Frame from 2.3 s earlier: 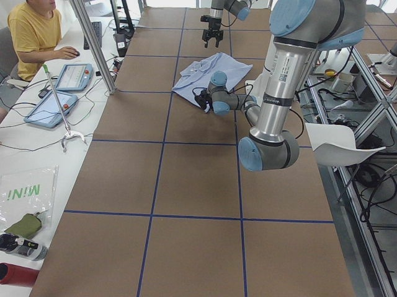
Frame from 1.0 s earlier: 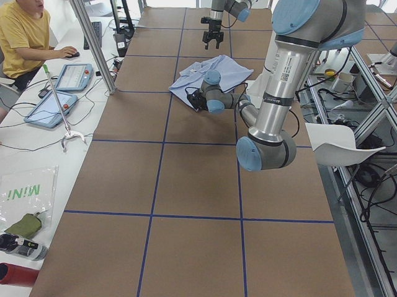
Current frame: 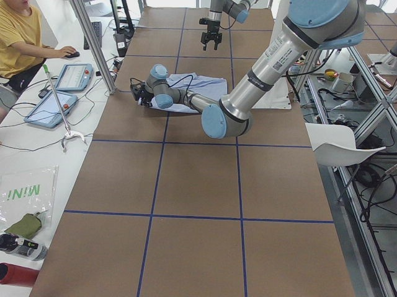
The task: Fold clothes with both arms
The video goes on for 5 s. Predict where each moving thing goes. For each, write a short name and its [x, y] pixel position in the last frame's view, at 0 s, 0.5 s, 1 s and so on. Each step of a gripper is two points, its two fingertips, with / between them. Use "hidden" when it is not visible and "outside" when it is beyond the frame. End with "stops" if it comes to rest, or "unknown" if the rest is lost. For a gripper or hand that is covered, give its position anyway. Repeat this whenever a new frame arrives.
robot's left gripper: [142, 105]/[142, 105] [150, 110]/[148, 100] [161, 113]/[160, 99] [162, 115]/[161, 100] [162, 115]/[161, 101] [163, 114]/[162, 99] [163, 111]/[162, 96] [164, 107]/[163, 92] [167, 103]/[166, 88] [171, 106]/[170, 90] [171, 106]/[170, 90]
robot's right gripper: [205, 51]/[215, 51] [200, 59]/[208, 58] [205, 75]/[207, 67] [205, 84]/[202, 75] [205, 86]/[200, 76] [206, 85]/[201, 75] [205, 80]/[200, 70] [206, 71]/[200, 61] [204, 72]/[199, 63] [199, 79]/[195, 69] [195, 79]/[190, 69]

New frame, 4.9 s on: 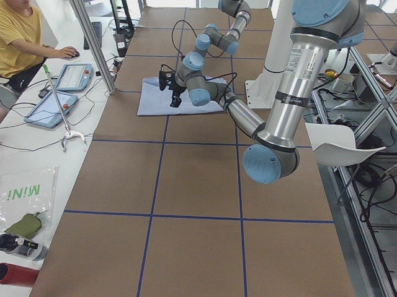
robot's left gripper: [171, 106]/[170, 90] [171, 106]/[170, 90] [171, 106]/[170, 90] [173, 107]/[172, 91] [174, 105]/[173, 90] [174, 106]/[172, 90] [174, 107]/[172, 91] [175, 107]/[173, 92] [175, 107]/[173, 91] [177, 106]/[174, 91] [197, 104]/[192, 90]
robot's right gripper: [196, 80]/[191, 70] [191, 72]/[187, 62] [194, 69]/[192, 59] [207, 75]/[211, 67] [213, 77]/[222, 74] [216, 79]/[225, 77] [217, 80]/[226, 78] [218, 81]/[225, 79] [220, 81]/[223, 81] [221, 80]/[221, 80] [222, 77]/[222, 76]

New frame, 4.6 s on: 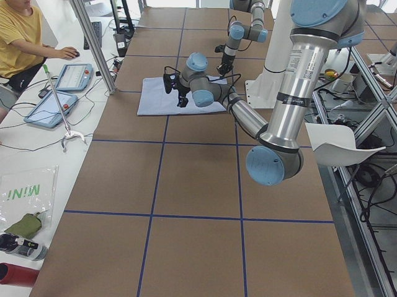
light blue shirt: [183, 96] [184, 95] [184, 94] [184, 94] [184, 94] [184, 93] [184, 93] [184, 92] [180, 92] [176, 93] [172, 93]
robot's left gripper: [179, 106]/[176, 90] [204, 104]/[198, 91] [225, 109]/[218, 98] [229, 111]/[224, 104] [229, 110]/[226, 106] [228, 104]/[228, 104] [231, 90]/[231, 90] [211, 78]/[211, 78] [183, 79]/[183, 79] [166, 87]/[166, 87] [153, 100]/[153, 99]
robot's right gripper: [221, 79]/[222, 79] [222, 76]/[223, 76] [223, 76]/[223, 76] [223, 76]/[223, 76] [223, 75]/[223, 75] [223, 74]/[224, 74] [227, 64]/[227, 64] [210, 53]/[210, 53] [184, 54]/[185, 54] [169, 63]/[170, 63] [162, 73]/[163, 73]

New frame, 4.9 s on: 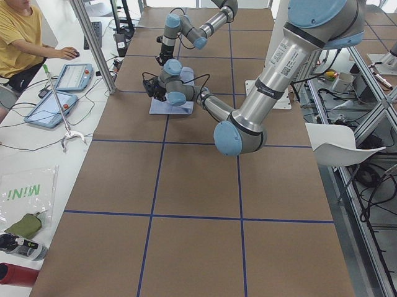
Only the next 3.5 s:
robot's left gripper: [156, 97]/[156, 97] [143, 110]/[140, 101] [143, 113]/[140, 100] [146, 127]/[149, 114] [146, 148]/[154, 134] [136, 177]/[150, 161] [137, 188]/[152, 171] [148, 195]/[162, 177]
robot's right gripper: [164, 71]/[164, 71] [151, 69]/[157, 69] [147, 61]/[159, 60] [158, 43]/[164, 39] [174, 24]/[177, 18] [186, 14]/[187, 9] [188, 10]/[189, 5] [189, 10]/[190, 5]

